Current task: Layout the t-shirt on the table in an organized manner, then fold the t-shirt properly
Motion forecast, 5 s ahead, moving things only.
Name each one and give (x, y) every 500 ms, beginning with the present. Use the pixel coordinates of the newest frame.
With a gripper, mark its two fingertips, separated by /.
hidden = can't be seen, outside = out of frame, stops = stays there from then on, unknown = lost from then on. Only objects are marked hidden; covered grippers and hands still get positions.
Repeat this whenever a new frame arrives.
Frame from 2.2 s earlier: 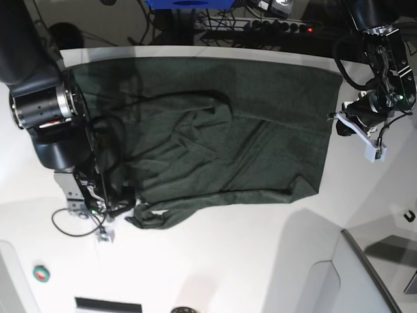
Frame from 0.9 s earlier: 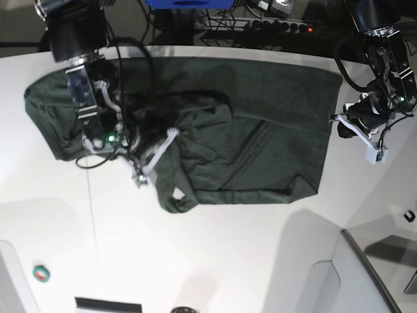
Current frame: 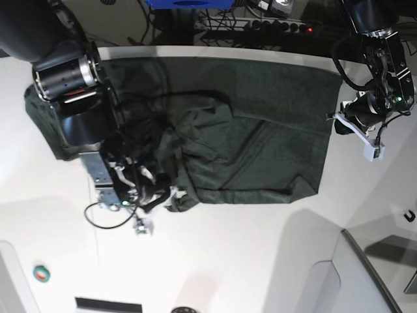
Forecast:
robot's left gripper: (338, 130)/(338, 130) (339, 131)/(339, 131) (343, 131)/(343, 131) (343, 134)/(343, 134) (344, 128)/(344, 128) (344, 128)/(344, 128) (344, 139)/(344, 139) (344, 143)/(344, 143) (375, 122)/(375, 122) (389, 107)/(389, 107) (388, 109)/(388, 109)
robot's right gripper: (169, 195)/(152, 195) (160, 194)/(159, 194) (171, 212)/(169, 212) (191, 224)/(189, 224) (194, 269)/(192, 269) (195, 280)/(193, 280) (214, 126)/(213, 127) (143, 136)/(126, 140) (197, 209)/(181, 213) (195, 188)/(179, 191) (200, 191)/(199, 192)

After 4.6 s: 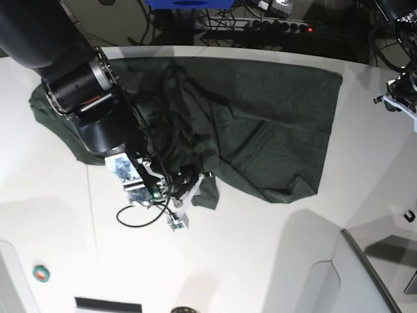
robot's left gripper: (389, 108)/(389, 108) (384, 109)/(384, 109) (383, 127)/(383, 127) (352, 133)/(352, 133) (343, 134)/(343, 134) (343, 132)/(343, 132) (343, 133)/(343, 133) (344, 135)/(344, 135) (352, 154)/(333, 157) (335, 176)/(312, 176) (310, 159)/(304, 159)
robot's right gripper: (195, 187)/(179, 191) (212, 196)/(211, 196) (265, 127)/(264, 127) (127, 179)/(107, 188) (115, 155)/(101, 167) (120, 165)/(107, 177) (110, 170)/(109, 170) (79, 188)/(78, 188) (75, 188)/(75, 188) (63, 187)/(63, 187) (63, 187)/(63, 187)

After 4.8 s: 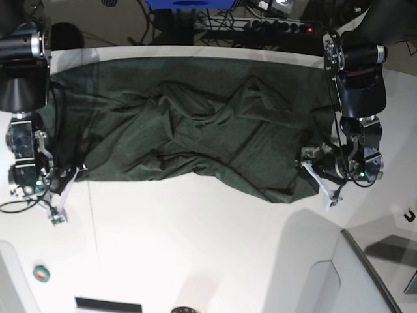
robot's left gripper: (319, 165)/(297, 164) (310, 150)/(310, 150) (323, 124)/(322, 124) (336, 148)/(321, 144) (333, 168)/(318, 166) (315, 166)/(301, 163) (318, 168)/(304, 164) (325, 169)/(310, 167) (320, 164)/(314, 164) (323, 181)/(321, 181) (328, 184)/(326, 184)

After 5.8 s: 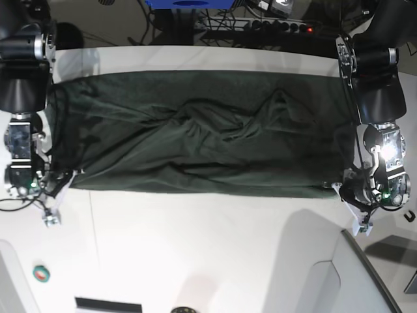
robot's left gripper: (350, 189)/(343, 188) (350, 193)/(338, 193) (329, 136)/(329, 136) (326, 115)/(326, 115) (346, 153)/(345, 153) (342, 159)/(329, 172) (345, 166)/(334, 180) (342, 170)/(332, 185) (340, 149)/(328, 161) (347, 144)/(337, 150) (344, 180)/(329, 170)
robot's right gripper: (60, 187)/(60, 187) (61, 187)/(60, 187) (61, 186)/(61, 187) (56, 184)/(55, 184) (58, 179)/(58, 179) stops

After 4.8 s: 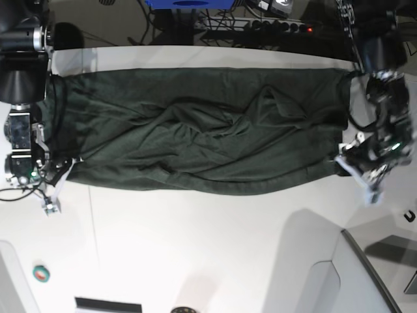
dark green t-shirt: (194, 128) (193, 129) (192, 129) (191, 129) (192, 129) (192, 130) (193, 130) (194, 130) (194, 133) (198, 148) (201, 154)
robot's left gripper: (353, 170)/(338, 171) (347, 173)/(335, 161) (341, 174)/(330, 163) (334, 170)/(323, 157) (336, 172)/(326, 160) (338, 180)/(328, 168) (339, 181)/(328, 169) (332, 173)/(331, 172) (337, 189)/(336, 188) (362, 209)/(361, 208) (358, 225)/(357, 224)
robot's right gripper: (59, 176)/(59, 176) (59, 177)/(58, 177) (58, 181)/(58, 181) (58, 183)/(58, 183) (58, 183)/(57, 183) (57, 183)/(56, 183) (57, 184)/(56, 184) (57, 184)/(56, 184) (57, 184)/(56, 184) (55, 211)/(54, 211) (58, 215)/(57, 215)

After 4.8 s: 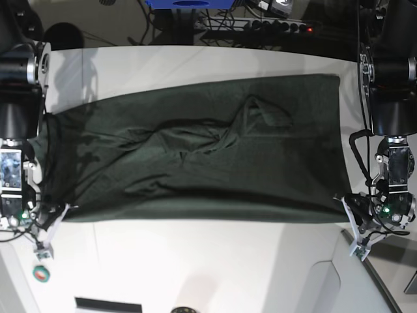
dark green t-shirt: (200, 156) (202, 153) (198, 144) (192, 142) (191, 142) (192, 142) (193, 141) (193, 138) (198, 132) (197, 132) (194, 132)
robot's left gripper: (359, 218)/(358, 218) (355, 222)/(354, 222) (335, 164)/(334, 164) (338, 132)/(338, 131) (339, 132)/(338, 132) (339, 127)/(338, 126) (339, 127)/(339, 126) (349, 134)/(348, 134) (349, 106)/(348, 105) (345, 99)/(344, 99) (370, 117)/(360, 111)
robot's right gripper: (53, 221)/(52, 221) (62, 204)/(61, 205) (68, 174)/(67, 174) (67, 195)/(54, 198) (84, 195)/(66, 200) (92, 201)/(76, 206) (92, 196)/(91, 196) (88, 210)/(88, 211) (83, 187)/(82, 187) (85, 175)/(74, 179) (63, 205)/(50, 208)

